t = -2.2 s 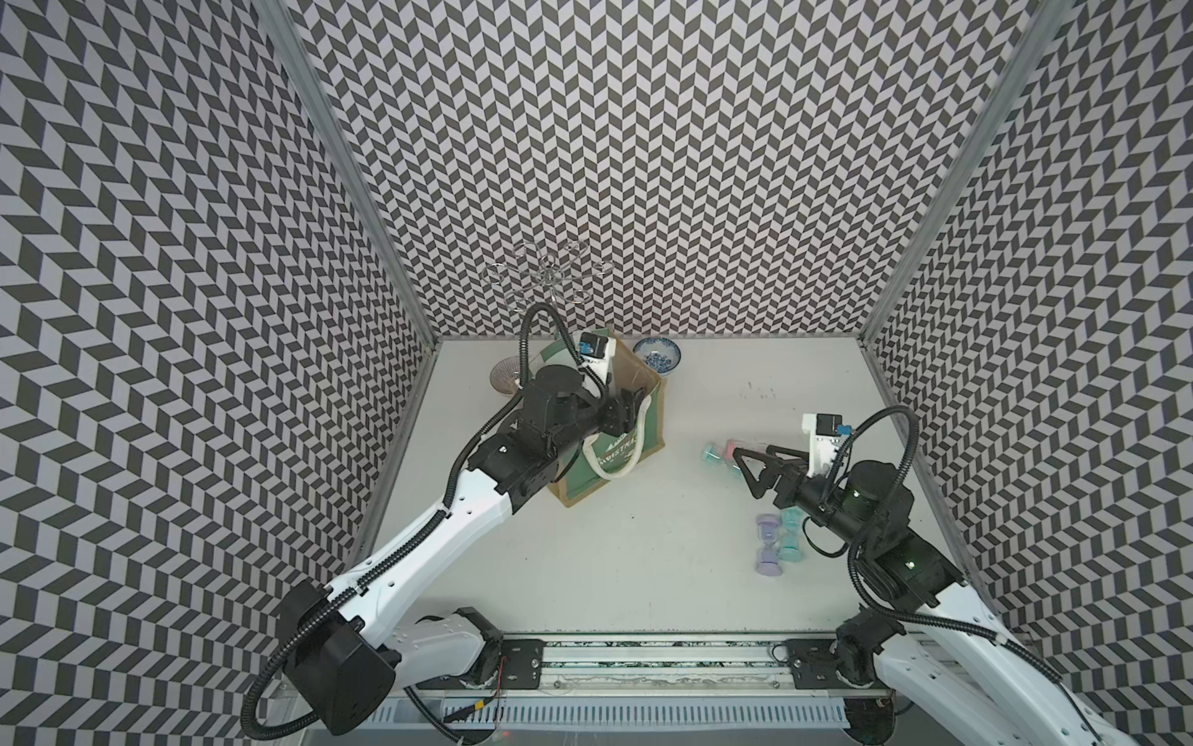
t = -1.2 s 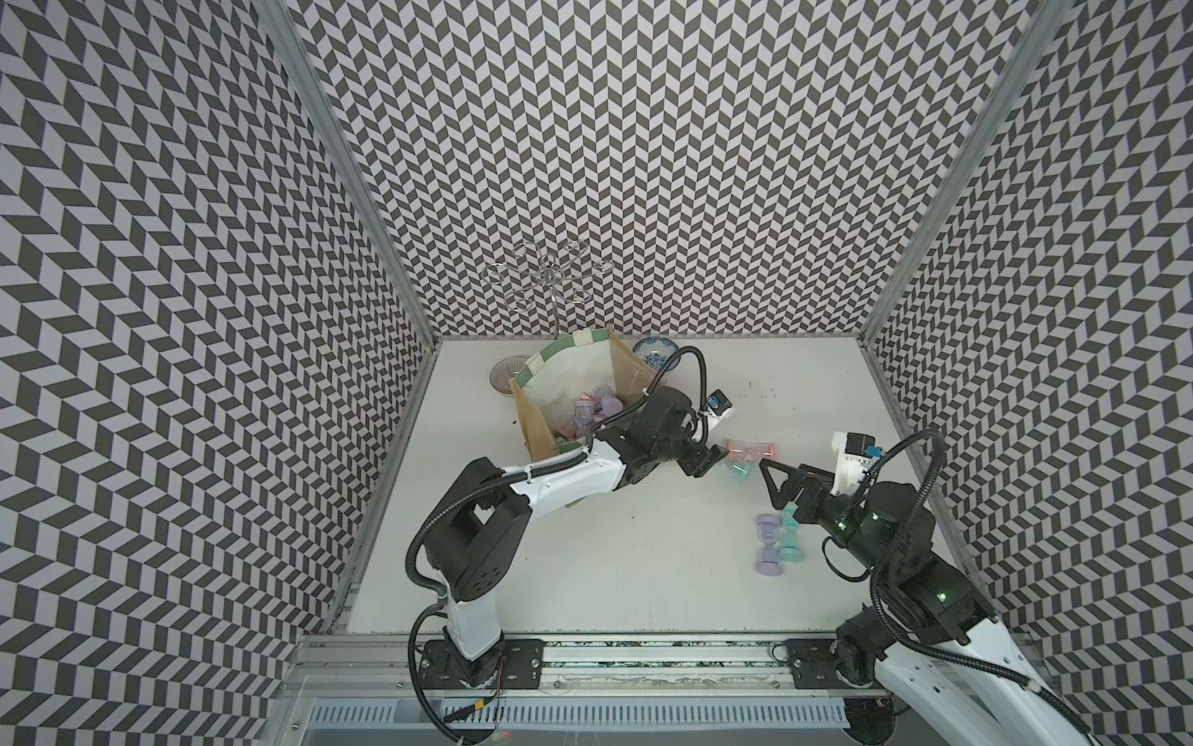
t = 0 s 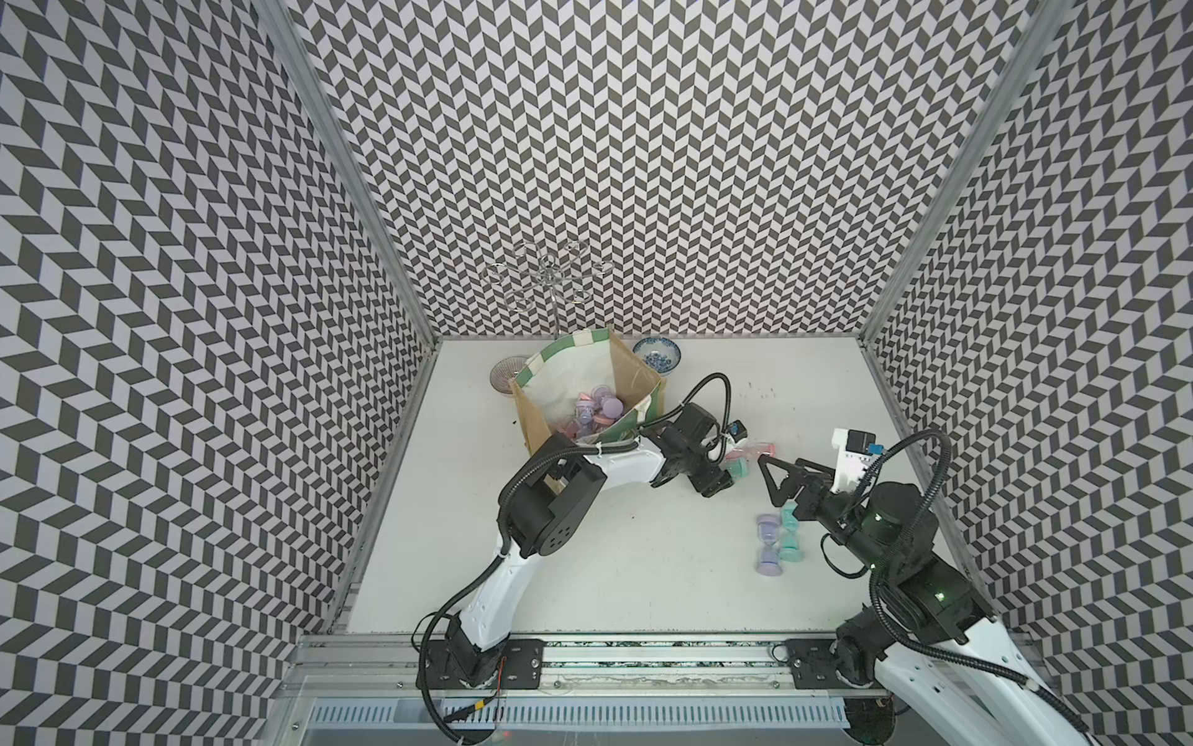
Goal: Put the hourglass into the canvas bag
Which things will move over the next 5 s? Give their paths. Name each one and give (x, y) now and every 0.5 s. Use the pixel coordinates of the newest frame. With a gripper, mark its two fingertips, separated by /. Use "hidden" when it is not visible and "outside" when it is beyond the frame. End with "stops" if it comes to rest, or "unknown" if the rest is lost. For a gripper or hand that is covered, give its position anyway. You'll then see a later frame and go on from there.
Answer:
teal hourglass: (725, 461) (725, 466) (724, 467) (722, 468) (719, 468) (723, 455) (716, 428) (678, 399) (651, 384) hidden hidden
robot's left gripper: (717, 460)/(733, 484) (713, 465)/(730, 489) (709, 466)/(725, 487) (708, 471)/(722, 488) (705, 476)/(715, 489) (712, 460)/(722, 473) (706, 435)/(719, 448) (664, 412)/(681, 421) (610, 385)/(628, 388) (586, 385)/(602, 386) (584, 404)/(600, 405)
robot's right gripper: (760, 457)/(795, 462) (758, 460)/(794, 465) (757, 463)/(793, 467) (757, 461)/(792, 465) (755, 461)/(790, 466) (754, 462)/(788, 465) (748, 461)/(777, 456) (730, 451)/(756, 441) (711, 450)/(733, 438) (700, 449)/(720, 436) (696, 450)/(717, 437)

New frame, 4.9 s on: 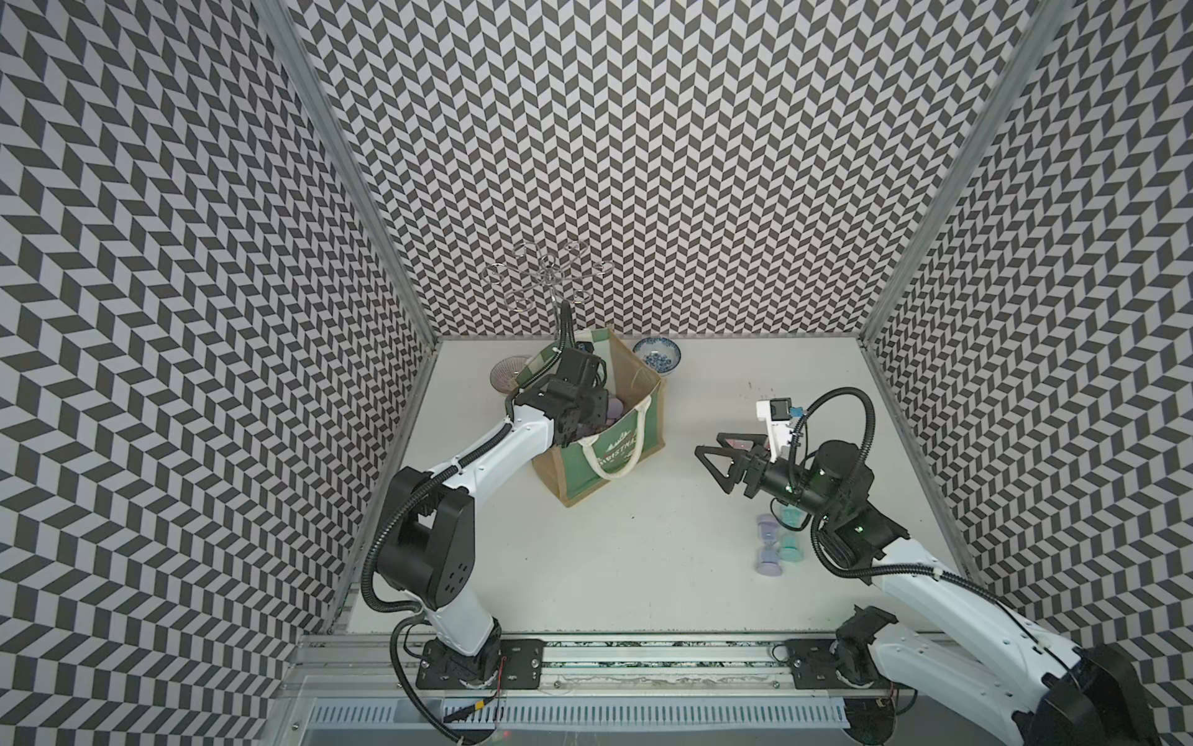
robot's left gripper: (584, 400)/(599, 401) (582, 408)/(603, 409) (577, 400)/(607, 401) (585, 387)/(620, 388) (626, 398)/(664, 406) (674, 427)/(710, 445) (701, 439)/(729, 465) (708, 429)/(732, 453) (721, 436)/(741, 460) (734, 440)/(752, 463) (741, 447)/(753, 463)
robot's right gripper: (696, 450)/(716, 437) (698, 448)/(720, 437) (704, 445)/(726, 434) (708, 444)/(733, 434) (720, 442)/(750, 439) (743, 449)/(782, 454) (750, 458)/(791, 465) stops

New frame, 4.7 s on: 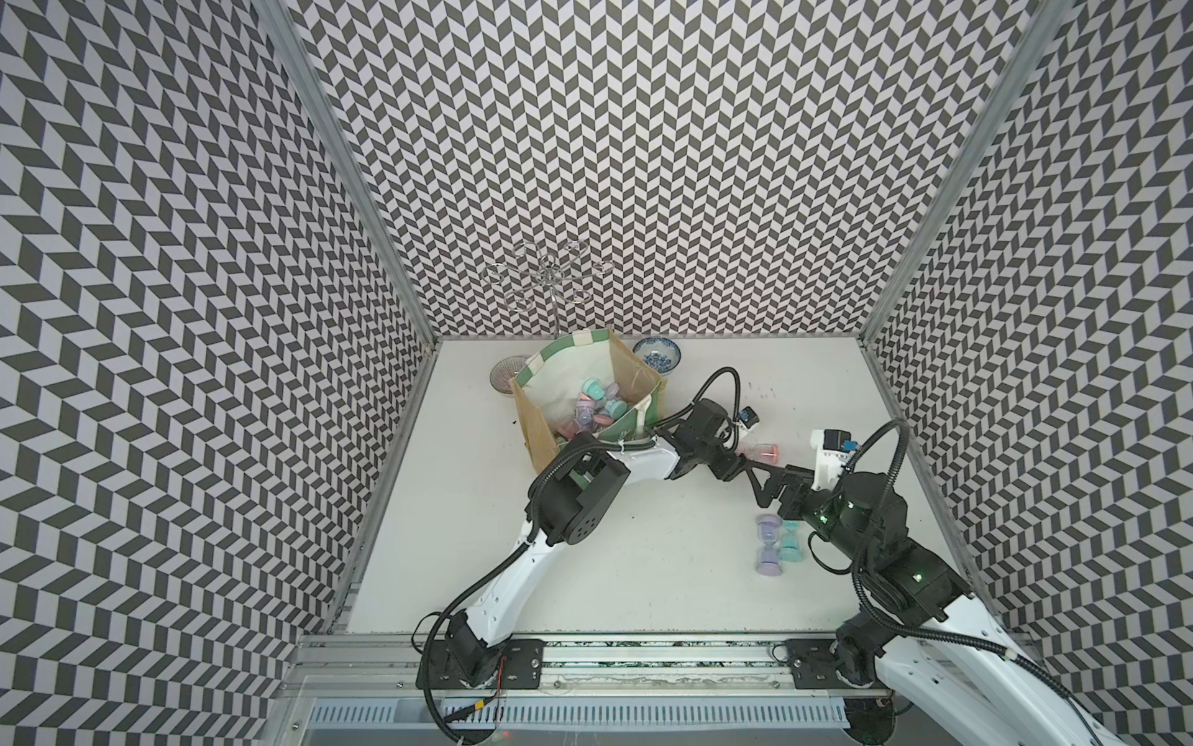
pink hourglass: (755, 451) (755, 448) (752, 435) (749, 421) (724, 383) (655, 360) (614, 371) (597, 384) (598, 395) (598, 403) hidden
robot's left gripper: (738, 445)/(753, 465) (742, 448)/(753, 461) (739, 449)/(749, 461) (737, 424)/(748, 435) (715, 389)/(730, 399) (639, 367)/(658, 372) (584, 371)/(602, 372) (581, 395)/(596, 396) (577, 396)/(602, 397) (570, 373)/(604, 373) (610, 377)/(649, 384)
robot's right gripper: (747, 463)/(785, 468) (748, 463)/(786, 468) (748, 464)/(786, 469) (749, 463)/(786, 467) (741, 460)/(770, 452) (719, 457)/(741, 442) (694, 464)/(716, 450) (691, 464)/(713, 451) (691, 461)/(715, 448) (699, 452)/(725, 440) (719, 445)/(751, 437)

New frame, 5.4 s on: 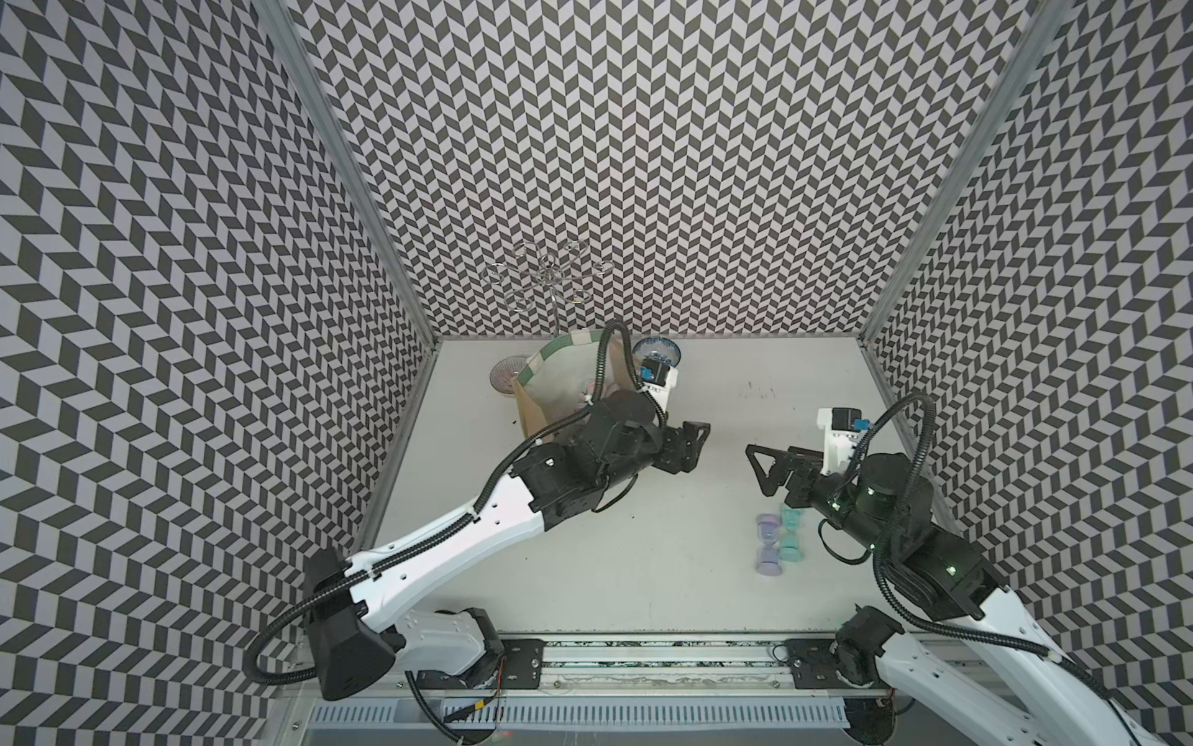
purple hourglass: (768, 545) (768, 545) (768, 545) (768, 545) (767, 545) (755, 545) (731, 536) (721, 510) (692, 463) (635, 405) (591, 386)
robot's left gripper: (669, 416)/(708, 427) (713, 482)/(750, 495) (753, 517)/(791, 535) (745, 522)/(778, 538) (752, 519)/(779, 532) (743, 519)/(766, 530) (729, 500)/(747, 507) (719, 487)/(738, 494) (688, 436)/(708, 440) (610, 372)/(631, 371) (564, 353)/(583, 348)
robot's right gripper: (749, 448)/(788, 450) (791, 461)/(838, 479) (800, 466)/(847, 486) (798, 469)/(844, 488) (798, 466)/(842, 485) (799, 465)/(842, 483) (792, 459)/(833, 474) (784, 458)/(824, 470) (765, 450)/(801, 456) (735, 439)/(767, 440) (708, 437)/(737, 432)

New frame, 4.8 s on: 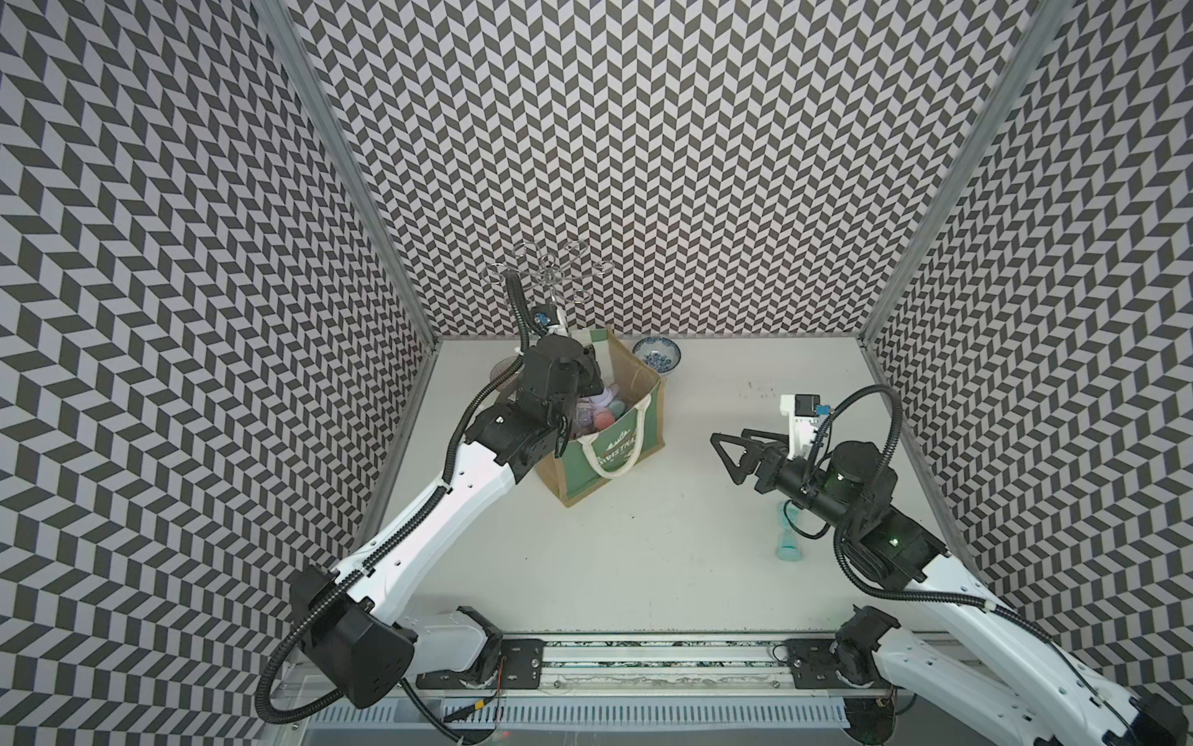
purple hourglass: (593, 382) (589, 394) (585, 402) (582, 409) hidden (582, 414) stops
robot's left gripper: (569, 354)/(590, 350) (571, 371)/(589, 367) (567, 389)/(589, 384) (560, 376)/(590, 368) (586, 370)/(621, 365) (674, 418)/(711, 422) (741, 480)/(779, 493) (774, 495)/(812, 511) (772, 495)/(810, 510) (771, 513)/(807, 529) (773, 504)/(804, 517)
robot's right gripper: (712, 437)/(741, 433) (707, 439)/(736, 434) (704, 439)/(733, 435) (705, 438)/(736, 434) (720, 435)/(755, 434) (754, 441)/(797, 449) (787, 448)/(836, 466) (806, 458)/(857, 479) (818, 462)/(871, 488) (830, 446)/(878, 480) (825, 445)/(870, 478)

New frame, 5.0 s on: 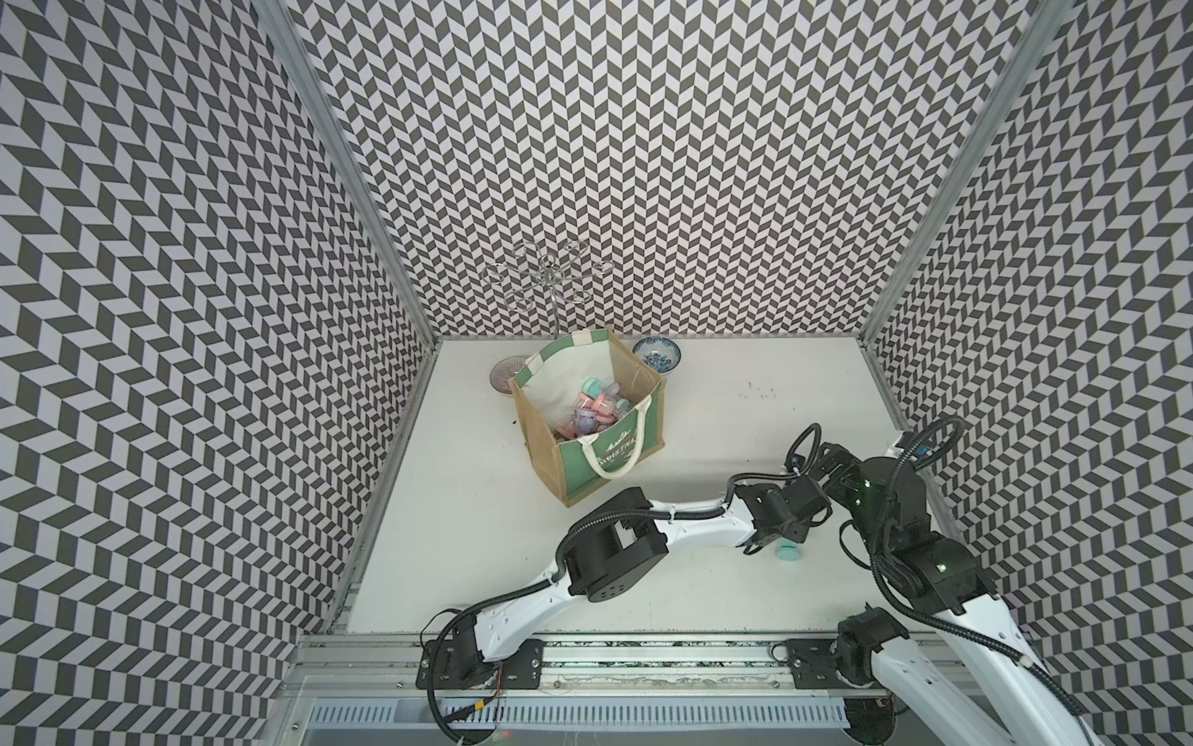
teal hourglass: (788, 533) (783, 532) (775, 534) (768, 537) (762, 537) (762, 537) (757, 539) (741, 522) (708, 468) (656, 420) (611, 394)
robot's left gripper: (773, 504)/(804, 517) (769, 503)/(793, 512) (745, 499)/(767, 506) (727, 477)/(752, 482) (749, 508)/(779, 518) (750, 516)/(779, 527) (751, 513)/(771, 521) (730, 496)/(750, 502) (698, 435)/(720, 437) (642, 381)/(665, 380) (589, 358)/(610, 354)
robot's right gripper: (825, 445)/(870, 478) (822, 445)/(867, 477) (811, 444)/(855, 472) (804, 444)/(847, 469) (812, 443)/(856, 469) (816, 441)/(860, 467) (816, 441)/(860, 467) (813, 440)/(856, 465) (785, 429)/(823, 444) (718, 440)/(753, 442) (674, 455)/(705, 441)

